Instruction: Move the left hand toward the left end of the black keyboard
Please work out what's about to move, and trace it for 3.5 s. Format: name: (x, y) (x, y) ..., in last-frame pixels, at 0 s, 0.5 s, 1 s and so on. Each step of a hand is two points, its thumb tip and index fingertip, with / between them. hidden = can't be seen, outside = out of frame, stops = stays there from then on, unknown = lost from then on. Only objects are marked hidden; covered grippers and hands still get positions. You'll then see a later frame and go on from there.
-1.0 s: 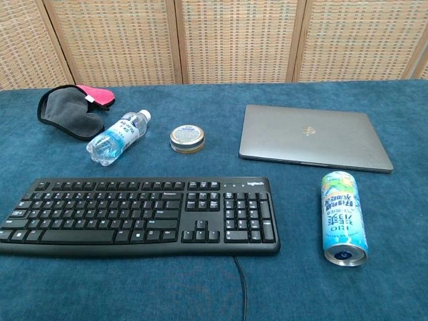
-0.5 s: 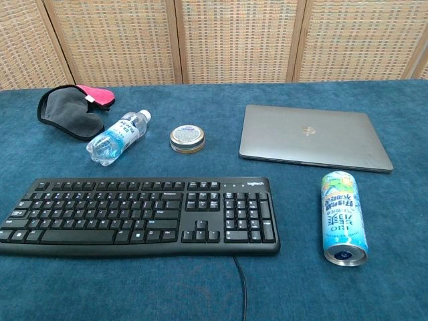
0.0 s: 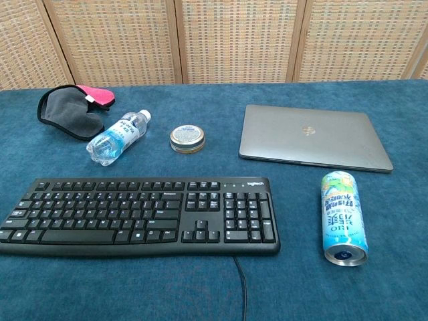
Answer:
left robot hand: outside outside outside outside (6, 197)/(0, 182) (22, 199)/(0, 181) (28, 202)/(0, 183) (28, 203)/(0, 184)

